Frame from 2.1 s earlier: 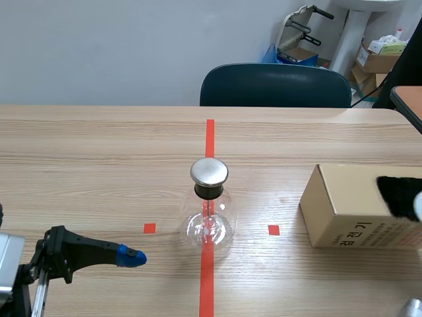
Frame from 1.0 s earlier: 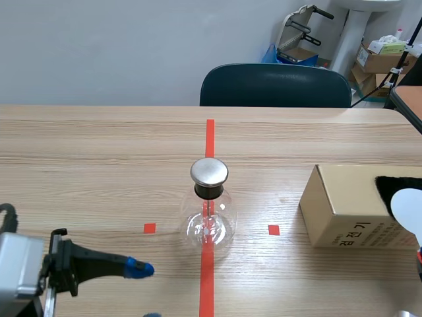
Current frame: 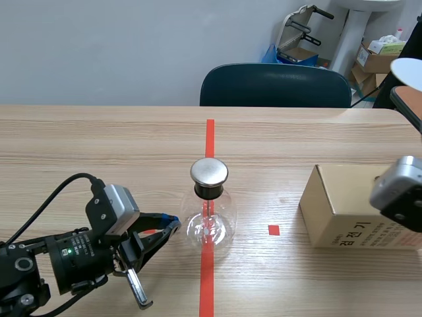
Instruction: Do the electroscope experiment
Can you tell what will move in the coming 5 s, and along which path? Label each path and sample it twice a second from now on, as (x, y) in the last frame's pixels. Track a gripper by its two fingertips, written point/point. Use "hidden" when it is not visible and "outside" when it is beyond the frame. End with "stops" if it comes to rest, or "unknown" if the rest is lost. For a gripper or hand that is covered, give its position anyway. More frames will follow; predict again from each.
white plastic paddle: (417, 81) (352, 92) (314, 135) (309, 149) (308, 152) stops
robot's left gripper: (177, 222)/(177, 222) (175, 217)/(175, 217) (150, 216)/(150, 216) (159, 221)/(159, 221) (159, 221)/(159, 221) (158, 223)/(158, 223) (158, 223)/(158, 223) (157, 227)/(157, 227) (157, 227)/(157, 227) (161, 226)/(161, 226) (161, 226)/(161, 226)
robot's right gripper: outside (353, 122)/(354, 121) (316, 166)/(316, 165) (310, 178)/(311, 177) stops

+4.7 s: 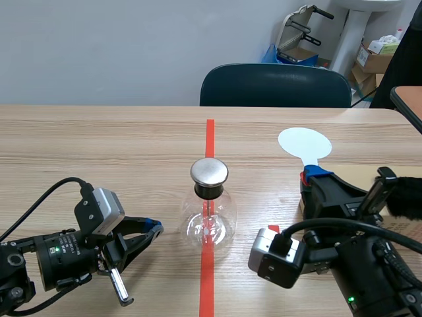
white plastic paddle: (306, 151) (306, 151) (306, 151) (294, 152) (247, 166) (230, 172) (224, 176) (279, 163) (335, 150) (285, 156) (230, 173)
robot's right gripper: (308, 178)/(308, 177) (308, 178)/(308, 177) (308, 178)/(308, 177) (301, 179)/(301, 178) (257, 195)/(258, 194) (236, 209)/(236, 208) (239, 207)/(239, 206) (294, 181)/(295, 180) (332, 176)/(332, 175) (288, 183)/(288, 182) (244, 204)/(245, 203)

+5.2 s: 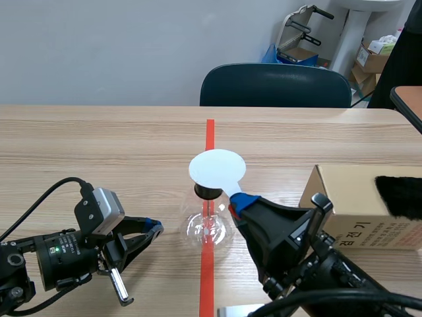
white plastic paddle: (222, 178) (220, 178) (264, 159) (315, 153) (335, 151) (334, 151) (334, 151) (334, 151) (300, 158) (258, 166) (228, 174)
robot's right gripper: (237, 209)/(237, 208) (236, 210)/(236, 209) (271, 189)/(272, 188) (329, 176)/(329, 175) (332, 176)/(332, 175) (332, 176)/(332, 175) (332, 176)/(332, 175) (332, 176)/(332, 175) (302, 180)/(303, 179) (258, 195)/(259, 194) (242, 205)/(242, 205)

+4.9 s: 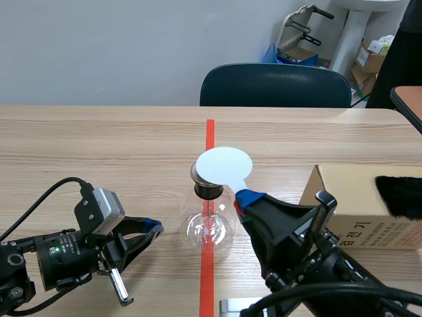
white plastic paddle: (228, 174) (228, 174) (228, 174) (228, 174) (228, 174) (228, 174) (228, 174) (228, 174) (229, 174) (236, 172) (268, 162)
robot's right gripper: (242, 205)/(242, 205) (242, 205)/(242, 205) (242, 205)/(242, 205) (242, 205)/(242, 205) (242, 205)/(242, 205) (242, 205)/(242, 205) (242, 205)/(242, 205) (242, 205)/(242, 205) (242, 205)/(242, 205) (252, 199)/(252, 198) (312, 178)/(313, 177)

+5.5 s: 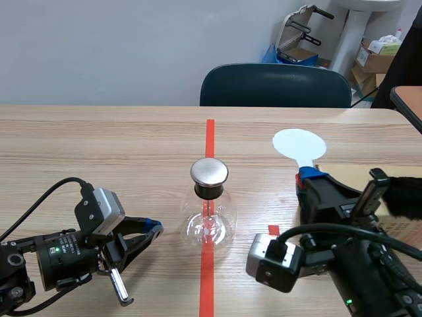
white plastic paddle: (301, 153) (238, 170) (219, 179) (255, 163) (316, 152) (313, 151) (254, 165) (225, 178) (226, 177) (276, 158) (329, 149)
robot's right gripper: (302, 180)/(303, 179) (250, 200)/(250, 199) (235, 210)/(235, 209) (250, 200)/(250, 200) (326, 174)/(326, 173) (323, 174)/(323, 173) (260, 196)/(260, 195) (237, 212)/(237, 211) (237, 213)/(237, 212) (285, 184)/(286, 183) (335, 173)/(336, 172)

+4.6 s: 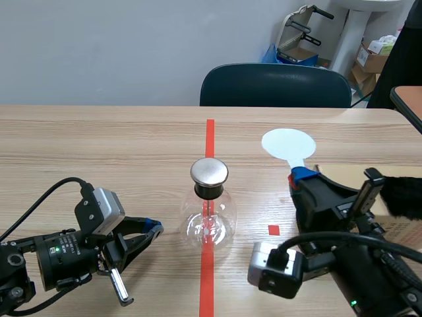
white plastic paddle: (291, 153) (339, 148) (340, 148) (340, 148) (340, 148) (333, 144) (346, 167) (365, 192) (366, 202) (360, 206) (360, 207)
robot's left gripper: (160, 227)/(160, 227) (160, 227)/(160, 227) (160, 227)/(160, 227) (160, 227)/(160, 227) (160, 227)/(160, 227) (160, 227)/(160, 227) (160, 231)/(160, 231) (142, 212)/(155, 235) (88, 210)/(91, 237) (10, 270)/outside outside
robot's right gripper: (298, 179)/(298, 179) (337, 173)/(337, 172) (337, 173)/(337, 172) (337, 173)/(337, 172) (337, 173)/(337, 172) (336, 174)/(336, 173) (348, 199)/(348, 198) (382, 219)/(382, 218) (369, 230)/(369, 229) (367, 231)/(367, 231) (353, 253)/(381, 206)

